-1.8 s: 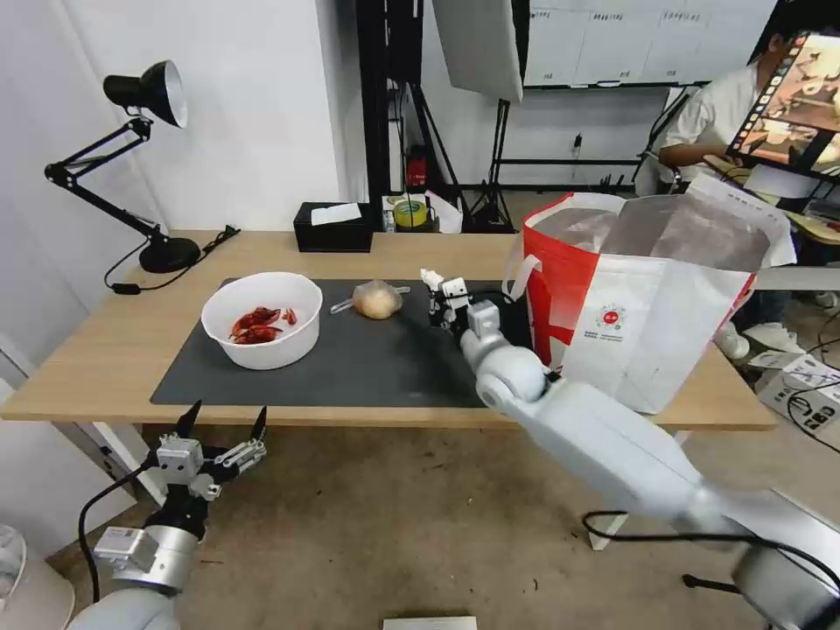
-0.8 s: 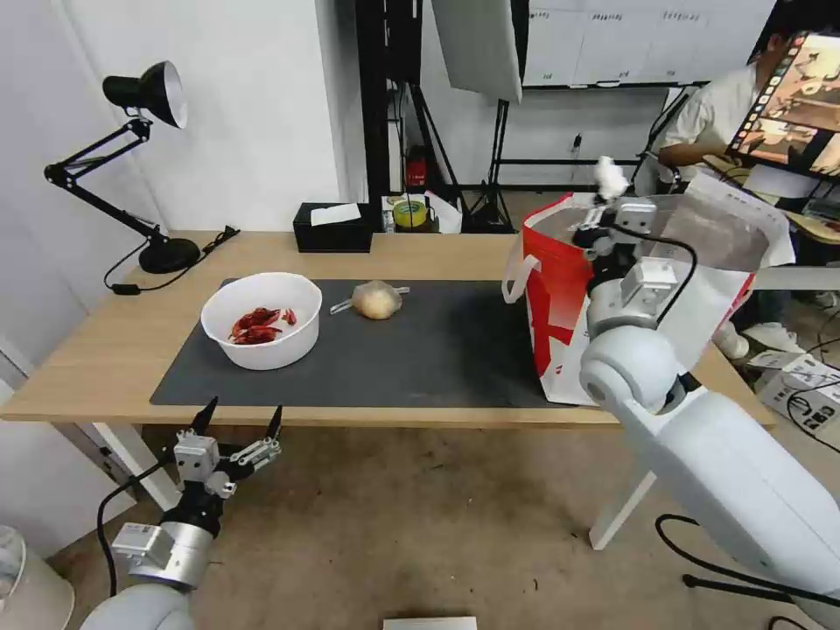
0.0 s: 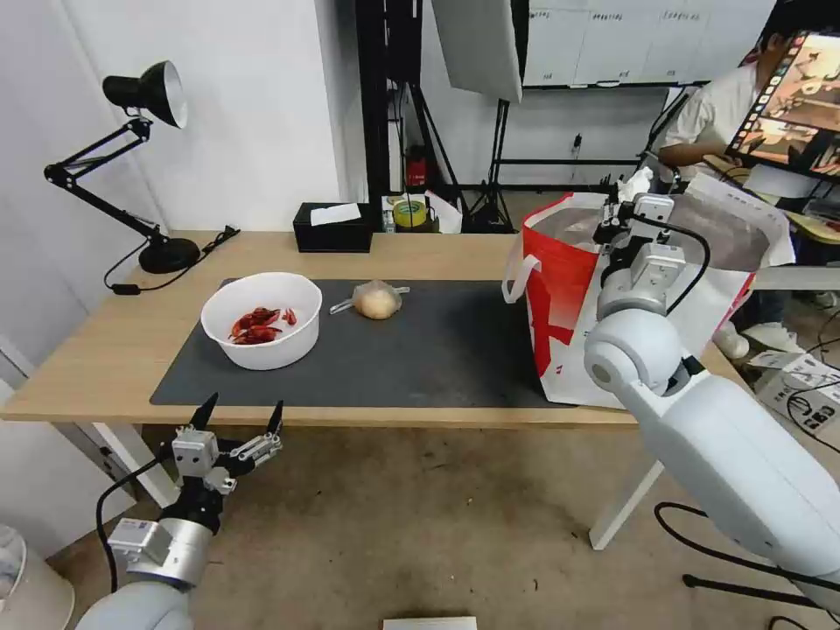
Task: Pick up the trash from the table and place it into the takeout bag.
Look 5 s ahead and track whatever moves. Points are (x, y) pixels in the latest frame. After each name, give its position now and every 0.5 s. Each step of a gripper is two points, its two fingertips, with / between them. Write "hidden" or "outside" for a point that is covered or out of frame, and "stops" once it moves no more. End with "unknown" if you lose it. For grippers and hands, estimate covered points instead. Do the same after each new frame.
robot's left gripper: (217, 397)/(281, 402) (218, 396)/(282, 402) (213, 392)/(277, 398) (213, 390)/(278, 395) (209, 402)/(275, 409) (210, 410)/(275, 417) (210, 412)/(275, 419) (213, 407)/(277, 414) (202, 410)/(268, 415) (197, 412)/(263, 417) (196, 414)/(263, 418)
robot's right gripper: (645, 191)/(617, 187) (659, 196)/(592, 188) (568, 186)/(505, 196) (517, 287)/(469, 317) (543, 380)/(494, 410) (557, 415)/(505, 437) (549, 409)/(497, 432) (510, 341)/(461, 368) (442, 270)/(395, 290) (414, 266)/(371, 280) (398, 277)/(358, 294)

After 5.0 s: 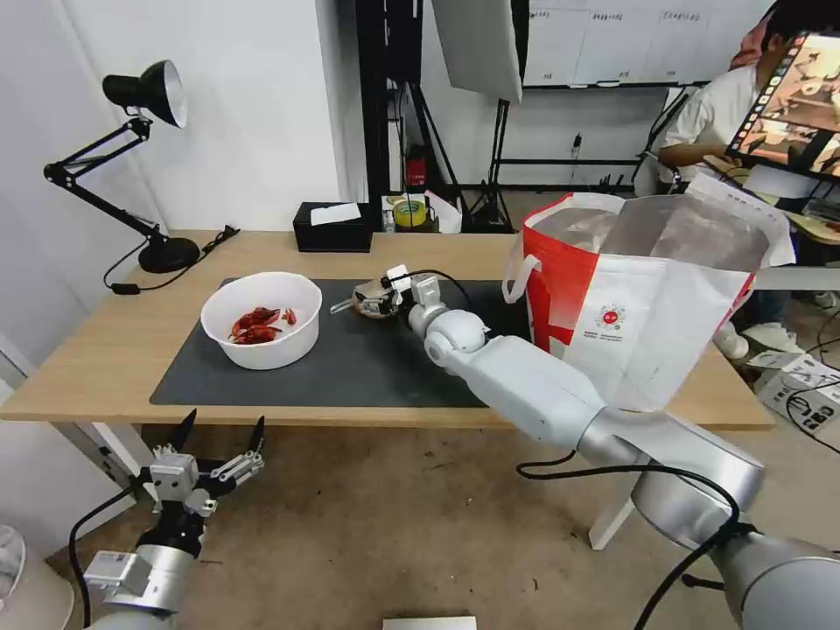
bun in clear plastic bag: (375, 301) (374, 299) (375, 297) (379, 286) (414, 249) (526, 198) (636, 183) (649, 197) (648, 202) hidden hidden
robot's left gripper: (196, 414)/(263, 418) (192, 415)/(260, 419) (194, 414)/(261, 419) (198, 415)/(265, 421) (204, 415)/(270, 422) (213, 414)/(279, 422) (227, 413)/(291, 423) stops
robot's right gripper: (398, 277)/(358, 294) (396, 289)/(358, 308) (391, 299)/(367, 311) (387, 301)/(383, 303) (412, 256)/(408, 258) (535, 192)/(529, 193) (657, 194)/(651, 195) (670, 208)/(635, 210) (696, 216)/(618, 219) (698, 212)/(617, 215) (568, 248)/(507, 269)

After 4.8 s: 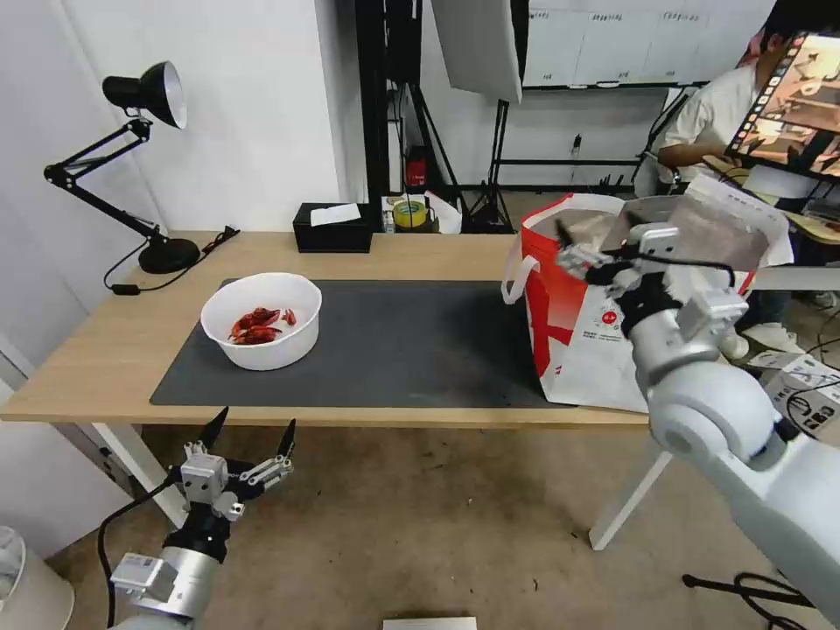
robot's left gripper: (228, 411)/(294, 421) (224, 407)/(291, 417) (225, 408)/(291, 417) (224, 408)/(290, 418) (223, 408)/(289, 417) (196, 338)/(263, 346) (178, 280)/(241, 286) (169, 307)/(223, 302) (172, 321)/(224, 312) (182, 330)/(232, 315) (188, 333)/(230, 321)
robot's right gripper: (616, 219)/(547, 229) (546, 307)/(492, 335) (565, 395)/(511, 421) (582, 412)/(524, 428) stops

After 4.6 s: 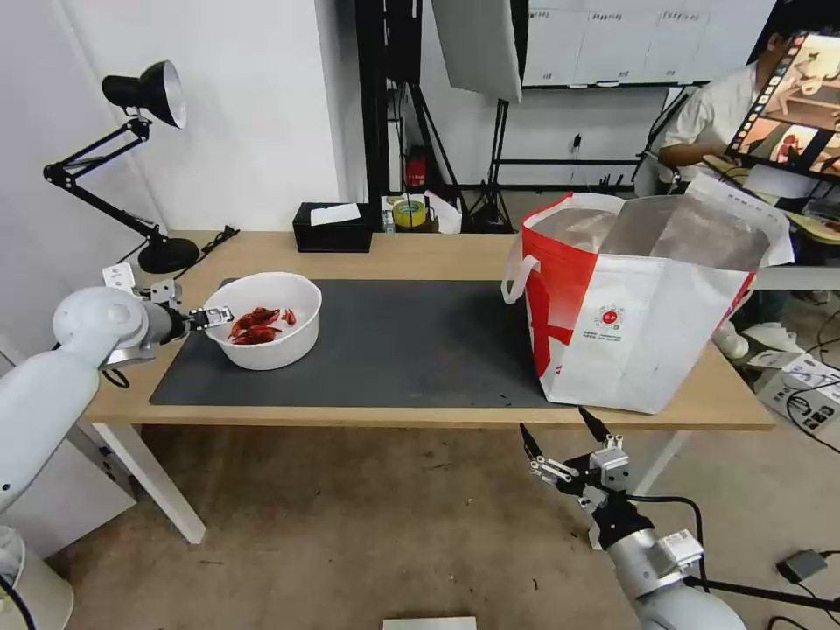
white bowl with crayfish shells: (261, 320) (261, 320) (264, 320) (281, 311) (357, 244) (470, 187) (578, 159) (619, 171) (634, 209) hidden hidden
robot's left gripper: (183, 331)/(232, 315) (192, 333)/(228, 322) (210, 328)/(220, 325) (234, 304)/(234, 304) (311, 222)/(311, 222) (426, 161)/(426, 161) (512, 141)/(513, 140) (556, 142)/(557, 142) (570, 194)/(570, 194) (562, 222)/(576, 223) (540, 220)/(592, 223)

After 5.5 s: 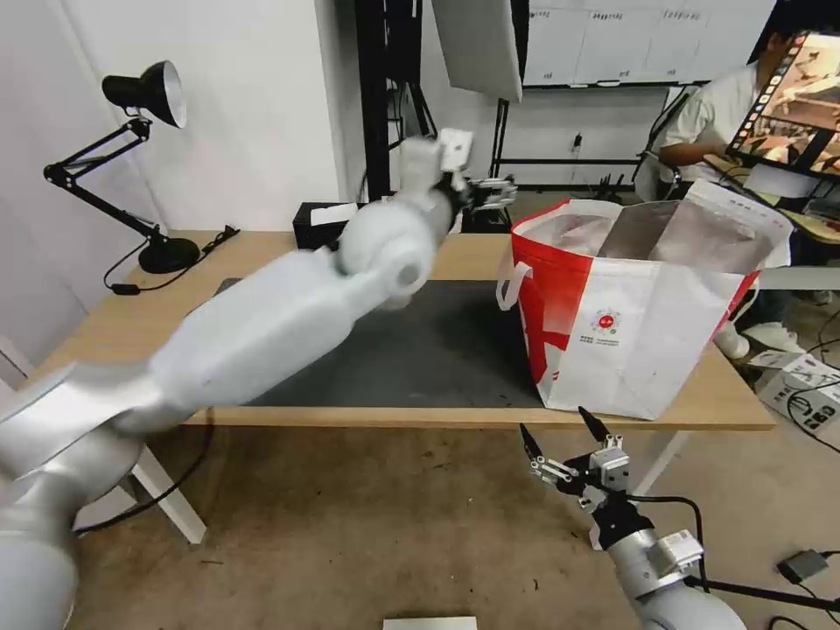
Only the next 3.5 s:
robot's left gripper: (444, 164)/(507, 176) (377, 202)/(436, 212) (299, 269)/(355, 276) (243, 319)/(300, 326) (201, 344)/(262, 347) (182, 383)/(245, 382) (185, 414)/(248, 413) (186, 414)/(249, 414)

